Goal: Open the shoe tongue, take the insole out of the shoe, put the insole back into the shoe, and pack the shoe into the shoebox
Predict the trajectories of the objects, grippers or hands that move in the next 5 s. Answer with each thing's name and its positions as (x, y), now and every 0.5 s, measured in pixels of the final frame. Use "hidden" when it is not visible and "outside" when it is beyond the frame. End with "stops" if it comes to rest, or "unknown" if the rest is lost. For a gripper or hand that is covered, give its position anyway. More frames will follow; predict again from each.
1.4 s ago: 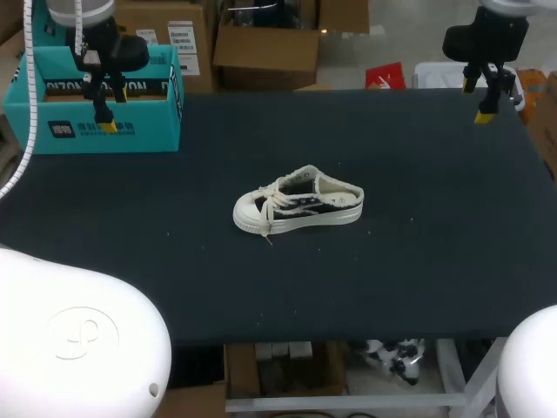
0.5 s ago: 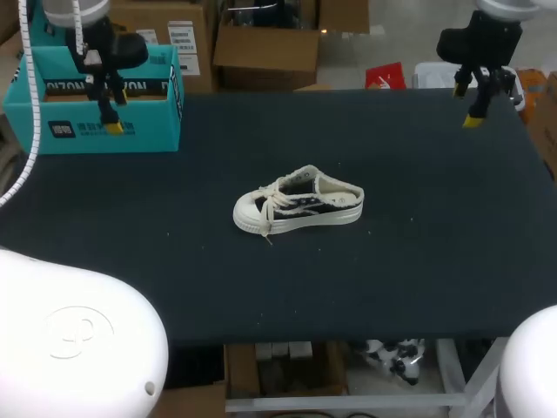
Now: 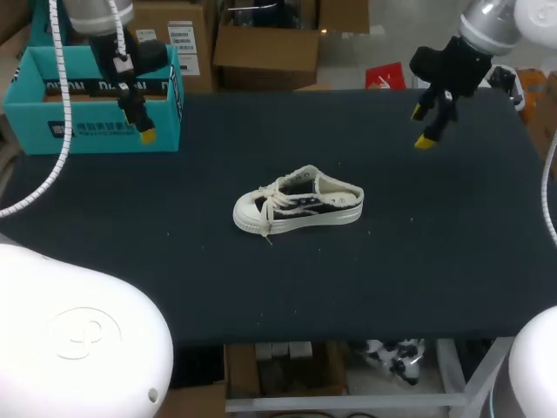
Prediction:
robot's left gripper: (140, 124) (149, 127) (182, 139) (216, 151) (234, 157) (249, 159) (262, 162) (281, 166) (303, 173) (308, 177) (307, 178)
robot's right gripper: (422, 127) (403, 148) (395, 156) (376, 180) (363, 196) (352, 202) (344, 206) stops

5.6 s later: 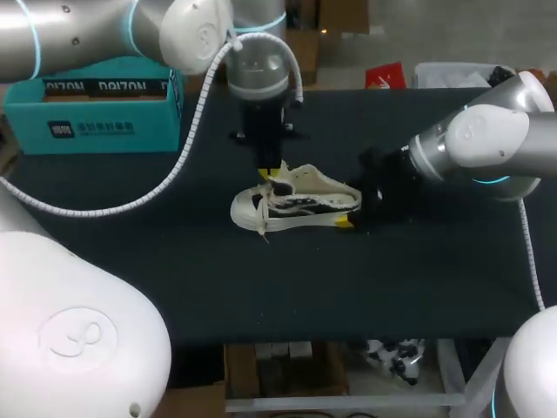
robot's left gripper: (271, 171) (245, 183) (260, 150) (278, 149) (288, 152) (297, 167) (303, 184) (306, 204) stops

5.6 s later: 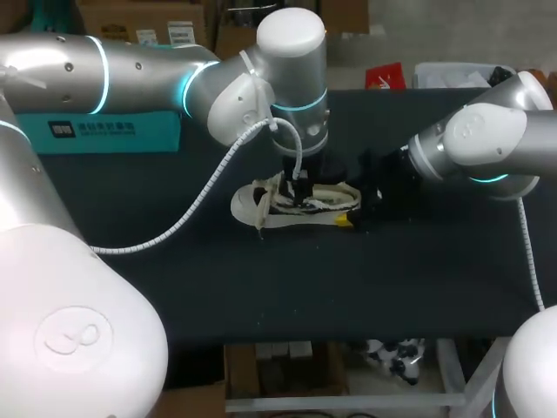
blue and white insole: (299, 204) (299, 202) (300, 198) (301, 192) (302, 185) (304, 182) (305, 182) (305, 182) (313, 178) (331, 170) (358, 156)
robot's left gripper: (308, 198) (310, 192) (313, 188) (309, 176) (310, 172) (319, 173) (327, 177) (328, 171) (332, 169) (341, 154) (369, 139)
robot's right gripper: (342, 206) (342, 206) (342, 206) (342, 206) (342, 206) (342, 206) (342, 206) (342, 206) (342, 206) (342, 206) (366, 206)

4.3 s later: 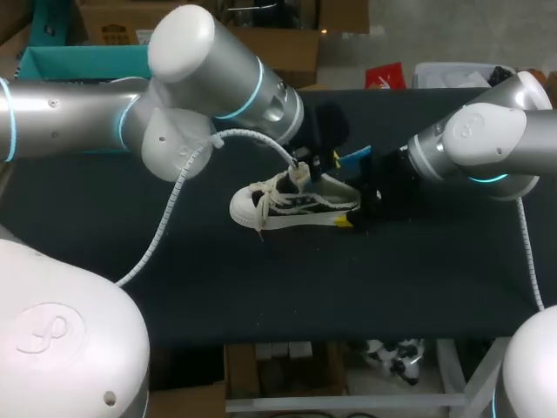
black and white canvas shoe: (295, 199) (296, 199) (296, 199) (296, 199) (296, 199) (296, 199) (296, 199) (296, 199) (294, 197) (289, 194) (281, 199)
blue and white insole: (319, 176) (351, 162) (369, 146) (330, 143) (280, 139) (224, 149) (194, 162) (180, 171) (180, 164) (198, 133) (225, 106)
robot's left gripper: (335, 160) (359, 145) (374, 128) (333, 116) (273, 113) (214, 125) (174, 145) (165, 154) (169, 146) (191, 110) (218, 82)
robot's right gripper: (342, 206) (349, 205) (387, 200) (388, 161) (362, 142) (333, 150) (314, 160) (309, 168) (309, 172) (303, 168) (296, 177)

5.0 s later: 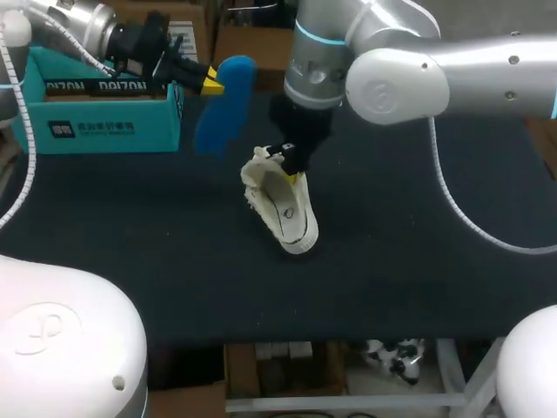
black and white canvas shoe: (281, 199) (290, 206) (299, 207) (304, 208) stops
blue and white insole: (225, 106) (233, 104) (243, 106) (247, 109) (248, 125) (259, 156) (274, 164) (289, 172) (309, 184) (318, 194) (321, 199)
robot's left gripper: (218, 82) (226, 80) (235, 81) (236, 80) (227, 95) (244, 133) (262, 148) (270, 156) (291, 171) (298, 184) (302, 191)
robot's right gripper: (296, 177) (306, 186) (322, 185) (339, 185) (348, 185) (364, 178) (354, 186) (355, 187) (347, 197) (343, 211) (341, 211)

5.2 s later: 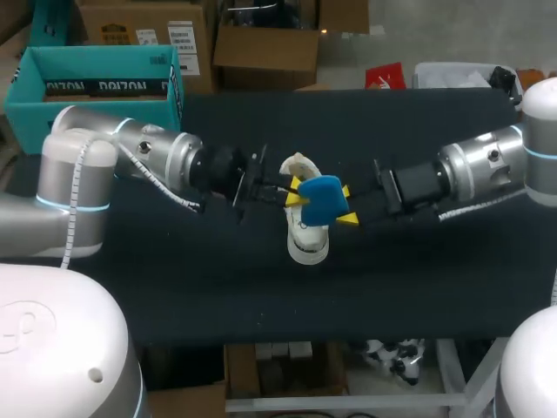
blue and white insole: (323, 201) (324, 206) (327, 217) (326, 229) (323, 233) (326, 234) (328, 234) (328, 233) (326, 230) (322, 223) (317, 222)
robot's left gripper: (303, 192) (303, 199) (283, 181) (266, 179) (264, 171) (264, 168) (265, 165) (265, 166) (268, 165) (261, 191) (265, 202)
robot's right gripper: (341, 212) (340, 214) (343, 224) (340, 230) (336, 235) (339, 237) (342, 236) (342, 236) (339, 230) (337, 229) (332, 228)

